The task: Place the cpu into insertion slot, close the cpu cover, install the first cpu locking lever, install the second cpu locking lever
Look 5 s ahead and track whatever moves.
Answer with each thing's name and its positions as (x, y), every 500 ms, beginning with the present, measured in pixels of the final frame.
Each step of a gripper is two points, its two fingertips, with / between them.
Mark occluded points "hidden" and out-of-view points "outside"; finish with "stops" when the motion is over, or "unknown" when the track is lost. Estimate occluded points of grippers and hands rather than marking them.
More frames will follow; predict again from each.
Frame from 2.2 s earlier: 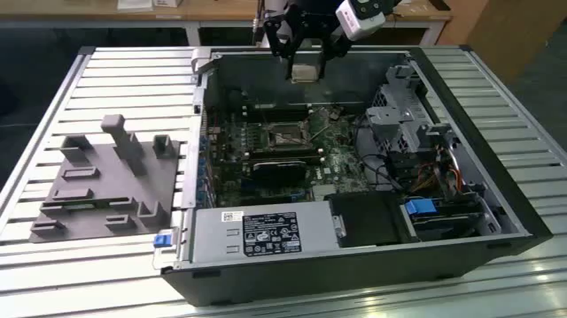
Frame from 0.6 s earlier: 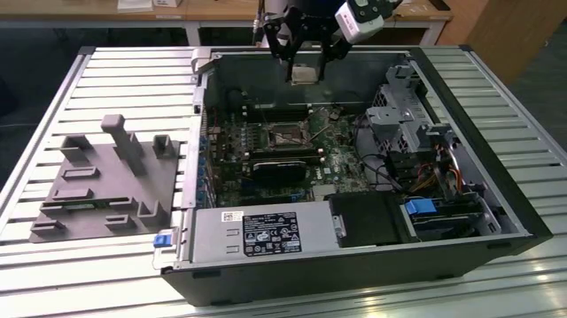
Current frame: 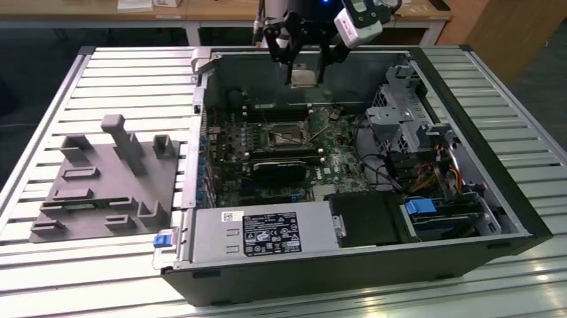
silver CPU chip: (304, 79) (303, 82) (302, 86) (300, 90) (300, 94) (299, 98) (299, 102) (299, 106) (299, 109) stops
gripper: (315, 87)/(290, 87) (314, 90)/(290, 89) (313, 94)/(289, 93) (311, 97)/(287, 97) (310, 101)/(286, 101) (309, 105)/(285, 105) (309, 108)/(285, 108) (309, 111)/(286, 112) (309, 114)/(286, 114) stops

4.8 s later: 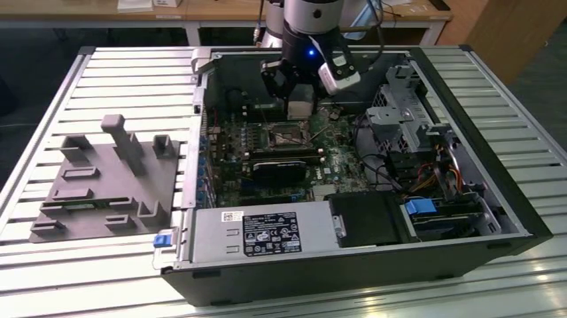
gripper: (310, 116)/(287, 115) (310, 117)/(288, 115) (311, 118)/(289, 115) (312, 119)/(289, 114) (312, 120)/(290, 114) (312, 121)/(291, 114) (313, 123)/(292, 114) (313, 124)/(294, 114) stops

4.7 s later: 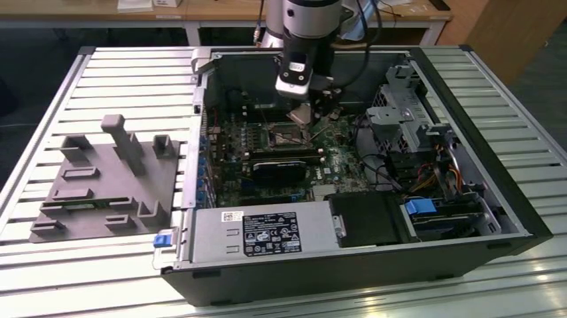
gripper: (312, 127)/(296, 114) (312, 128)/(297, 115) (311, 130)/(298, 115) (311, 131)/(299, 116) (310, 133)/(300, 117) (309, 133)/(301, 118) (308, 134)/(300, 118) (305, 135)/(298, 119) (303, 135)/(297, 119) stops

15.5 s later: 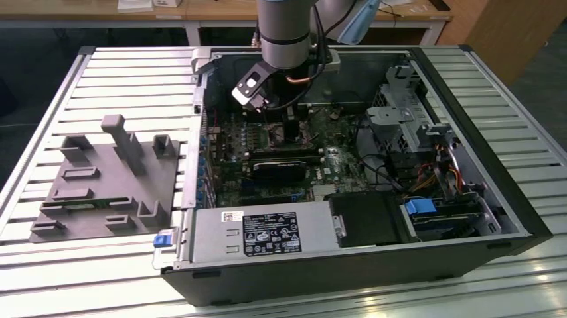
gripper: (289, 145)/(286, 125) (289, 145)/(286, 125) (289, 142)/(287, 129) (288, 139)/(287, 132) (288, 136)/(288, 136) (288, 136)/(288, 136) (288, 134)/(288, 134) (288, 129)/(288, 129) (289, 126)/(289, 126) stops

